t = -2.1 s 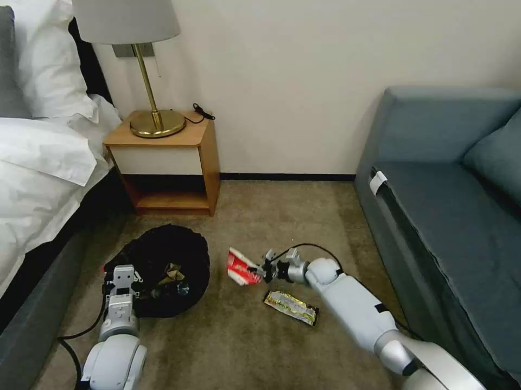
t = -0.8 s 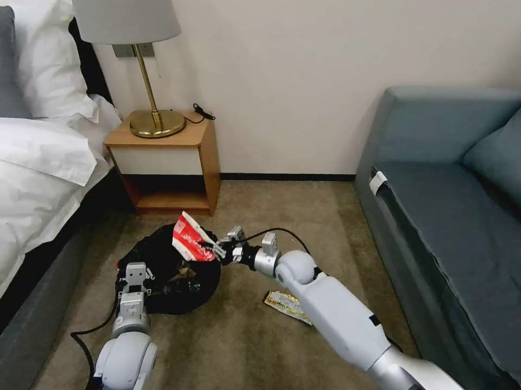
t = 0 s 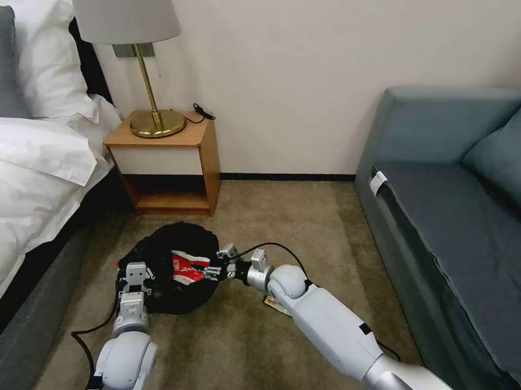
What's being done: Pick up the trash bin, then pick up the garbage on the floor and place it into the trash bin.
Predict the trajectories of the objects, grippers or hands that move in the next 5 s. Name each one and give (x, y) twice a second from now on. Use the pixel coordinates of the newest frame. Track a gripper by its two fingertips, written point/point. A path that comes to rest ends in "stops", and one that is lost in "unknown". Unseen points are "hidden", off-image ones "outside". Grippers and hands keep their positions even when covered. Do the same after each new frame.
red and white wrapper: (190, 267) (185, 266) (181, 266) (180, 267) (180, 269) stops
robot's left gripper: (139, 256)/(139, 256) (132, 256)/(132, 256) (130, 255)/(131, 255) (130, 257)/(130, 257) (129, 259)/(130, 259) (130, 259)/(130, 259) (131, 259)/(131, 259) (132, 258)/(132, 258) (130, 256)/(130, 256) (129, 259)/(129, 259) (129, 260)/(129, 260)
robot's right gripper: (205, 252)/(194, 265) (220, 240)/(201, 262) (246, 245)/(230, 269) (280, 281)/(273, 310) (294, 294)/(288, 322) (294, 291)/(288, 318) (295, 294)/(289, 321) (299, 290)/(293, 316) (303, 291)/(297, 318) (310, 288)/(303, 315) (301, 279)/(293, 304)

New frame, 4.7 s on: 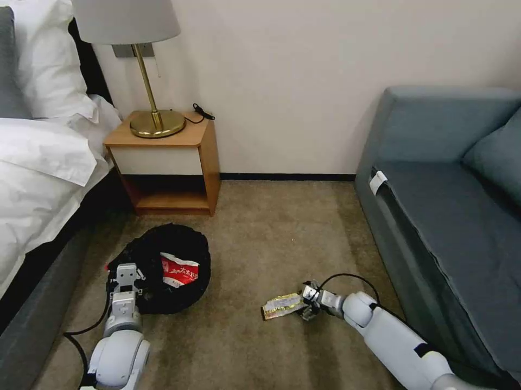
trash bin with black liner: (160, 269) (160, 271) (163, 271) (161, 271) (160, 270) (164, 268) (171, 265) (178, 263) stops
red and white wrapper: (178, 271) (178, 272) (181, 272) (179, 271) (178, 271) (182, 269) (188, 266) (196, 264) (200, 262) stops
gold and silver wrapper: (286, 305) (280, 301) (277, 298) (279, 292) (280, 286) (259, 266) (233, 241) (195, 229) (185, 238) (181, 241) (173, 246)
robot's left gripper: (129, 258)/(129, 258) (129, 261)/(129, 261) (131, 261)/(131, 261) (131, 261)/(131, 261) (128, 260)/(128, 260) (127, 260)/(128, 260) (135, 257)/(135, 257) (148, 251)/(148, 251) (150, 248)/(150, 248) (151, 249)/(151, 249) (144, 253)/(144, 253)
robot's right gripper: (305, 283)/(297, 309) (300, 279)/(293, 302) (298, 287)/(295, 296) (297, 291)/(297, 291) (298, 290)/(298, 290) (298, 287)/(298, 287) (274, 246)/(274, 246) (206, 246)/(206, 246) (206, 260)/(206, 261) (213, 248)/(203, 264) (241, 215)/(221, 238)

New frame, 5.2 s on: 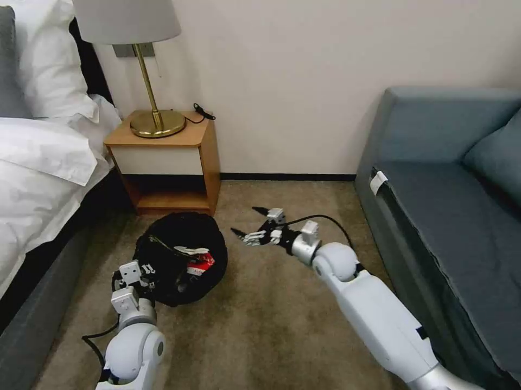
trash bin with black liner: (179, 259) (165, 252) (168, 250) (172, 253) stops
red and white wrapper: (196, 260) (178, 252) (168, 264) hidden hidden hidden hidden hidden hidden hidden hidden
gold and silver wrapper: (170, 249) (148, 255) (148, 266) hidden hidden hidden hidden hidden hidden hidden hidden
robot's left gripper: (142, 256)/(142, 256) (129, 259)/(129, 259) (139, 264)/(139, 264) (134, 257)/(143, 251) (107, 231)/(142, 228) (125, 232)/(166, 238) (128, 244)/(171, 249) stops
robot's right gripper: (254, 208)/(233, 228) (280, 209)/(258, 226) (310, 202)/(286, 216) (323, 204)/(298, 216) (335, 212)/(310, 216) (347, 240)/(321, 241) (347, 252)/(320, 252) stops

